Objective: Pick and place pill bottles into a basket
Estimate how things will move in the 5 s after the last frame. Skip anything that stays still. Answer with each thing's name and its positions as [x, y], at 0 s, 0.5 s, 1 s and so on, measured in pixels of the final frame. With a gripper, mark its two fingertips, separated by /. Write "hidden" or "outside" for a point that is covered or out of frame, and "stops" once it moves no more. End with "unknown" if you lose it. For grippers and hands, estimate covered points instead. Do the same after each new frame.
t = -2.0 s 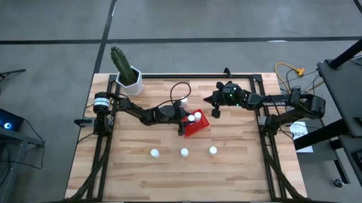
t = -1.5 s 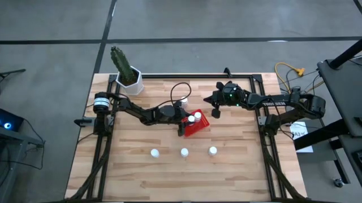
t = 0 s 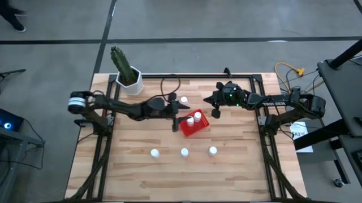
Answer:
robot's left gripper: [190, 108]/[191, 116] [181, 109]/[182, 115] [175, 100]/[176, 106] [174, 100]/[175, 107] [179, 102]/[180, 110] [179, 101]/[180, 109] [179, 99]/[180, 107] [181, 100]/[182, 107] [182, 100]/[184, 107] stops

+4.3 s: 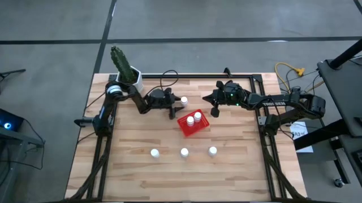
white pill bottle: [184, 101] [184, 101] [184, 101] [185, 100] [185, 99] [185, 99] [186, 99] [187, 98] [190, 96] stops
robot's left gripper: [183, 100]/[184, 107] [185, 100]/[186, 107] [185, 101]/[186, 105] [186, 98]/[186, 103] [187, 98]/[187, 102] [188, 97]/[188, 102] [188, 97]/[188, 102] [188, 98]/[188, 102] [192, 95]/[192, 100] stops
robot's right gripper: [202, 98]/[202, 98] [202, 98]/[202, 98] [202, 98]/[202, 98] [201, 97]/[201, 97] [200, 96]/[200, 95] [199, 97]/[201, 90] [198, 98]/[201, 88] [197, 98]/[197, 88] [197, 98]/[197, 88] [194, 98]/[194, 89] [193, 98]/[193, 89]

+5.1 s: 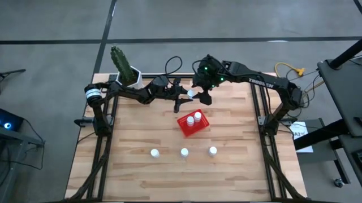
white pill bottle: [191, 95] [191, 95] [191, 94] [192, 91] [192, 91] [193, 91] [194, 91] [196, 91] [194, 95] [193, 104] [193, 101]
robot's left gripper: [193, 95]/[193, 99] [193, 95]/[193, 99] [193, 93]/[193, 98] [195, 91]/[195, 96] [195, 91]/[195, 96] [195, 91]/[195, 96] [194, 91]/[194, 98] [191, 91]/[191, 100] [183, 87]/[184, 97] [170, 88]/[172, 97] [166, 90]/[168, 99]
robot's right gripper: [193, 98]/[192, 88] [191, 95]/[192, 83] [191, 96]/[192, 83] [191, 96]/[192, 83] [191, 96]/[192, 85] [191, 93]/[191, 89] [192, 93]/[192, 88] [194, 94]/[194, 90] [193, 99]/[193, 95] [192, 107]/[193, 102] [189, 108]/[189, 103]

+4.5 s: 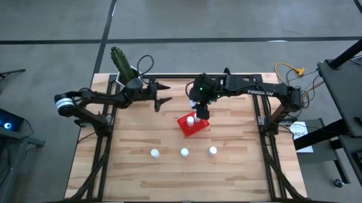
white pill bottle: [193, 104] [193, 101] [193, 100] [200, 108] [202, 114] [201, 118] [201, 122] stops
robot's right gripper: [192, 107]/[193, 102] [189, 108]/[189, 103] [192, 101]/[193, 95] [200, 110]/[201, 105] [203, 117]/[204, 113] [204, 122]/[204, 117] [200, 124]/[200, 120] stops

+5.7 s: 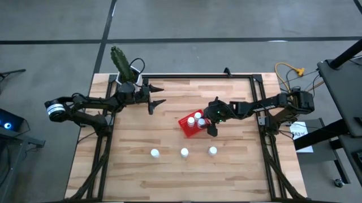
robot's left gripper: [164, 90]/[166, 99] [164, 90]/[166, 99] [164, 90]/[166, 99] [165, 95]/[165, 105] [161, 98]/[160, 108] [160, 103]/[157, 113] [160, 106]/[157, 116] [160, 107]/[157, 117] [161, 112]/[157, 121] stops
robot's right gripper: [200, 127]/[201, 119] [199, 125]/[200, 118] [199, 124]/[200, 117] [199, 128]/[198, 120] [204, 129]/[201, 121] [218, 133]/[214, 125] [219, 133]/[215, 125] [218, 132]/[213, 121] [221, 145]/[215, 135] [220, 152]/[216, 143] [218, 153]/[216, 143]

